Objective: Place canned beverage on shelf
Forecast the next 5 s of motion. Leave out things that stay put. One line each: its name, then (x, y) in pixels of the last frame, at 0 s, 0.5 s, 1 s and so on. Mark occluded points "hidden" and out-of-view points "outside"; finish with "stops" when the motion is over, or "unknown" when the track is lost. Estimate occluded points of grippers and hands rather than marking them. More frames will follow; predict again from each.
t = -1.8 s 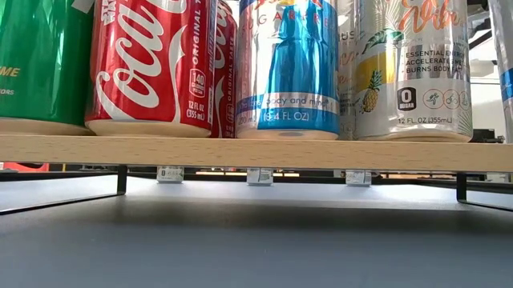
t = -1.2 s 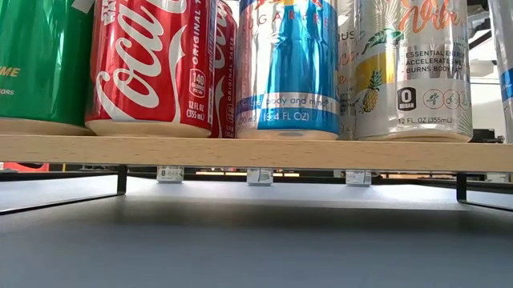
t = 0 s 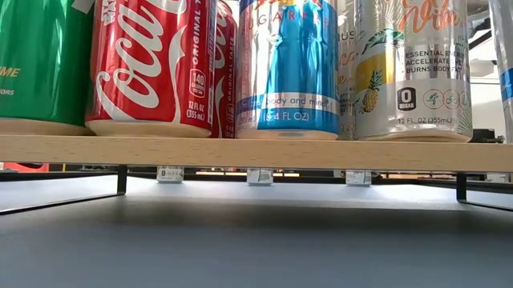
silver Celsius Tropical Vibe can: (336, 78) (336, 78) (336, 78) (336, 78) (336, 78) (337, 76) (338, 74) (339, 74) (340, 74) (342, 75) (357, 72)

